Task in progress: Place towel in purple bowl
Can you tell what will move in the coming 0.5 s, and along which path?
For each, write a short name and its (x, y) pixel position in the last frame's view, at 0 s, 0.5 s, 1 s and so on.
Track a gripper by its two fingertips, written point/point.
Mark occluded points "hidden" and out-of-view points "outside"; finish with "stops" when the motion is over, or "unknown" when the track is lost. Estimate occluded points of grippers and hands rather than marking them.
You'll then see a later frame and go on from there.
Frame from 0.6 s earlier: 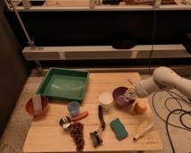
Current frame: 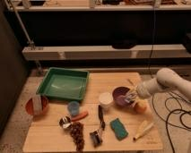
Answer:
robot's right gripper: (128, 98)/(126, 95) (128, 105)/(120, 91)

